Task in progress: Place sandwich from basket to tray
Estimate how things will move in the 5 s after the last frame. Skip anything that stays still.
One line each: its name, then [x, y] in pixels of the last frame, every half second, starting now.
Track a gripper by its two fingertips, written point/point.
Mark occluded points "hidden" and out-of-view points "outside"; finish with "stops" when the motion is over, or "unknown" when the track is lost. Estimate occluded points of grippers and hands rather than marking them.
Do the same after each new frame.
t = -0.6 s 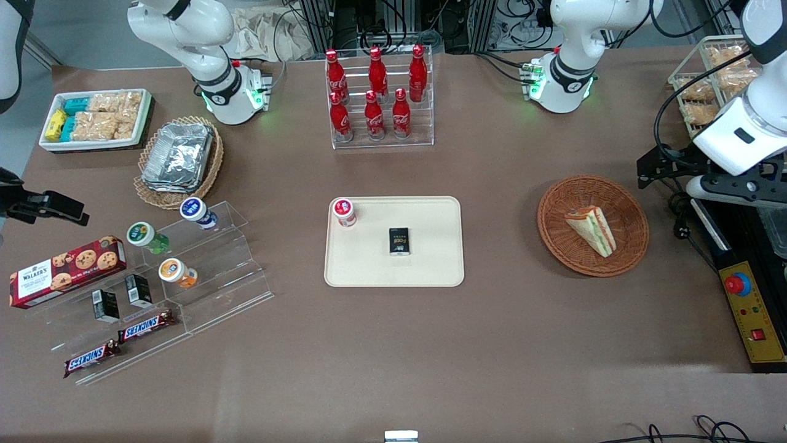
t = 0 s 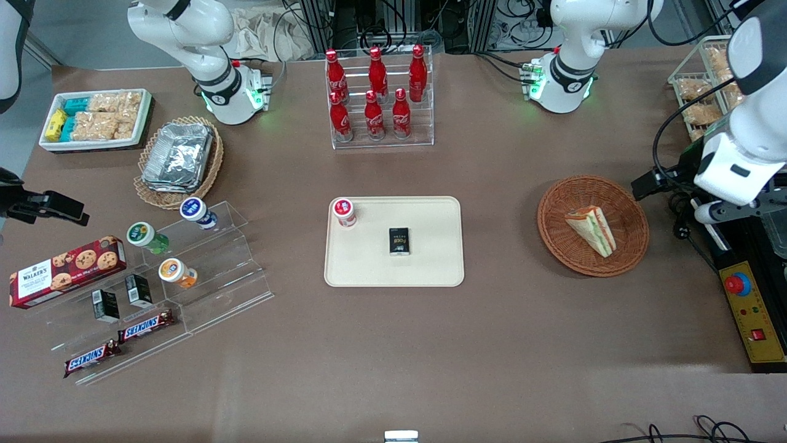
triangular sandwich: [593, 230] [593, 230] [593, 230] [594, 231] [596, 232] [598, 234] [570, 224] [536, 212] [501, 200] [455, 222] [447, 238]
gripper: [636, 197]/[681, 188] [610, 224]/[638, 201] [603, 227]/[625, 205] [593, 229]/[611, 207] [585, 232]/[601, 212] [588, 231]/[595, 223] [619, 209]/[626, 206] [622, 179]/[632, 177] [502, 171]/[511, 170] [449, 199]/[457, 199] [439, 222]/[446, 222]

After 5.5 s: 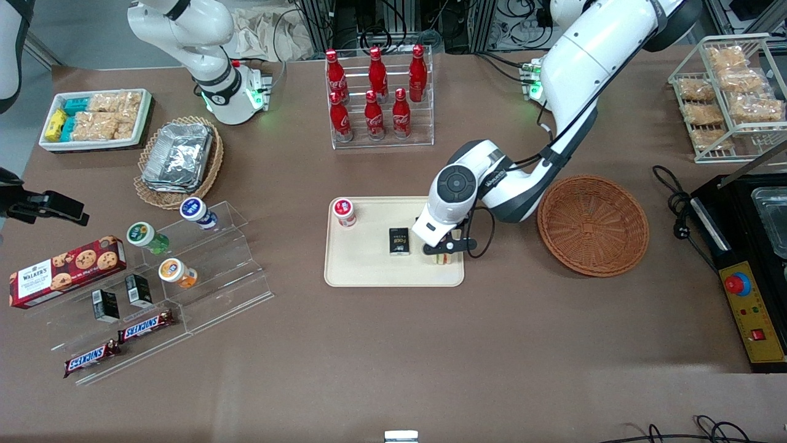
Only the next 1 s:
gripper: [435, 229]/[442, 229] [430, 234]/[449, 229] [446, 236]/[481, 226]

